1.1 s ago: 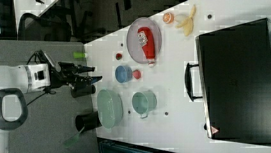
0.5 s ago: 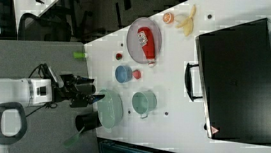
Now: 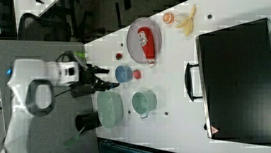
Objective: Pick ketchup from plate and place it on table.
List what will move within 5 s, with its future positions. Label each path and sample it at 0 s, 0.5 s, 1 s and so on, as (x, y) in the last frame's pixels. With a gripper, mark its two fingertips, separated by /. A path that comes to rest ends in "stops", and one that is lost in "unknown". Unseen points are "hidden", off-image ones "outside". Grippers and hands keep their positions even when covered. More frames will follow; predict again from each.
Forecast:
red ketchup bottle: (147, 44) (147, 44) (147, 44) (147, 44) (147, 45) (147, 45) (146, 47) (142, 56) (148, 69) (154, 82) (159, 94)
black robot gripper: (109, 71)/(119, 85) (122, 65)/(130, 74) (134, 59)/(140, 64) (142, 53)/(147, 55) (144, 46)/(149, 47) (146, 39)/(151, 39) (145, 39)/(150, 40) (141, 49)/(146, 50) (147, 63)/(152, 64) (153, 77)/(158, 78) (157, 89)/(162, 91)

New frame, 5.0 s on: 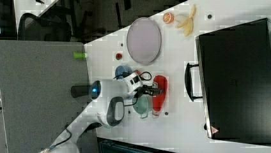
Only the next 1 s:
black robot gripper: (158, 90)/(163, 91) (151, 86)/(156, 87) (145, 83)/(149, 83)

